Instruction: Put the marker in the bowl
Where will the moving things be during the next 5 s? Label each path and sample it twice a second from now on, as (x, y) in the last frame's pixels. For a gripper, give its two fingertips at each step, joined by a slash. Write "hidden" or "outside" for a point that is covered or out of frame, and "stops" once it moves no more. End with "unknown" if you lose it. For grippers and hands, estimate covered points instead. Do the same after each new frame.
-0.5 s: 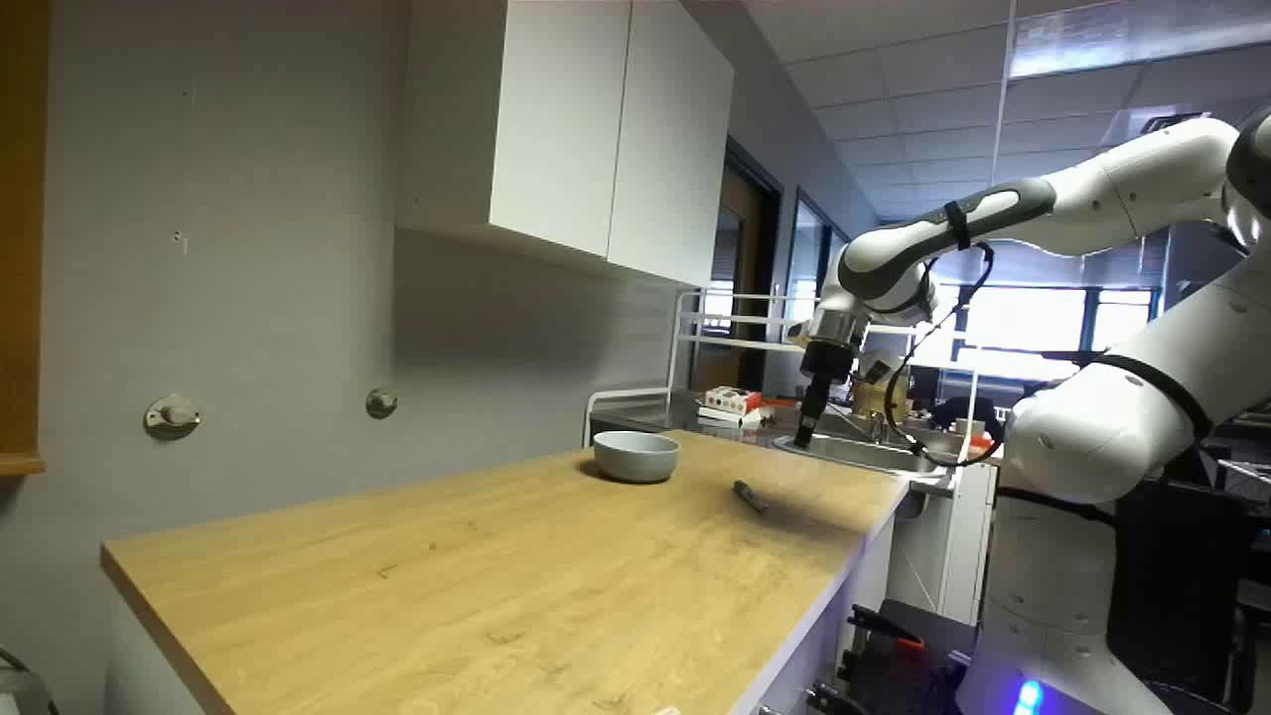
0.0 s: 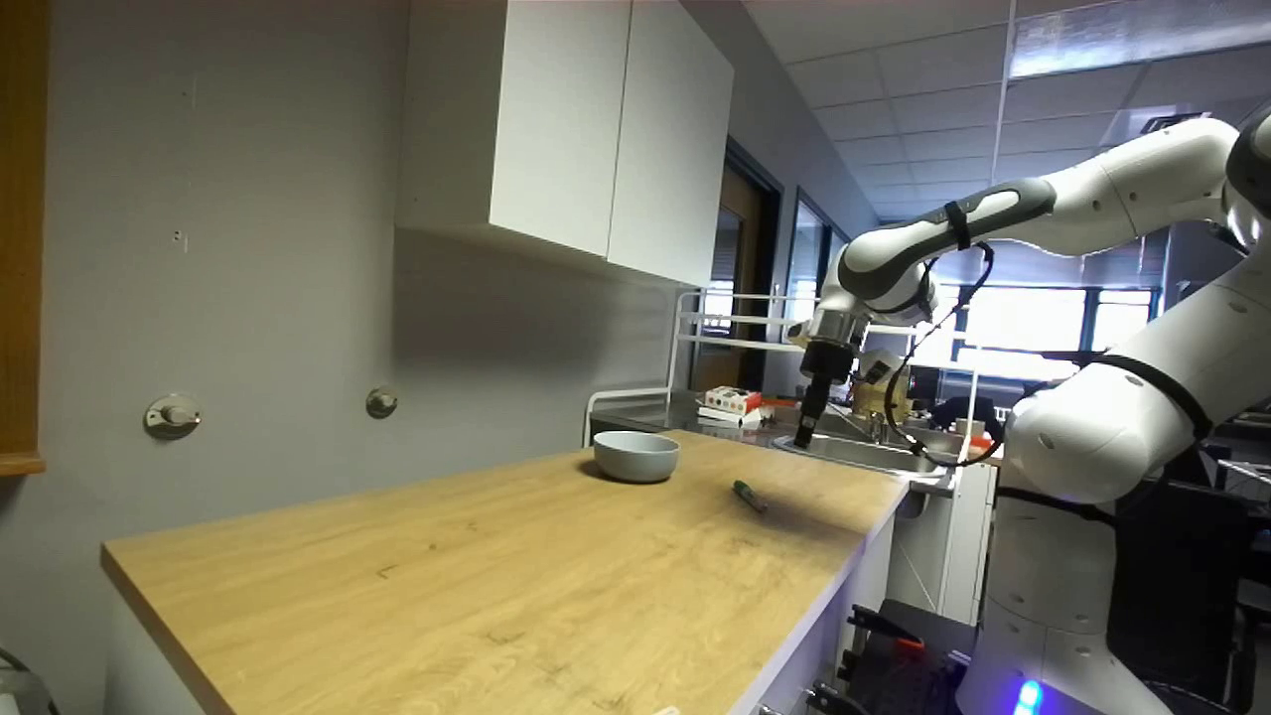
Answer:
green marker: (749, 496) (749, 496) (749, 496) (749, 496) (749, 496) (748, 496) (744, 496) (739, 482) (733, 458) (714, 421) (675, 400)
gripper: (799, 446)/(802, 442) (791, 447)/(789, 442) (773, 450)/(756, 445) (780, 472)/(750, 466) (773, 486)/(738, 481) (761, 491)/(721, 489) (747, 492)/(724, 491) (739, 490)/(729, 490) (734, 470)/(725, 469) (712, 413)/(704, 411) (669, 390)/(660, 389)

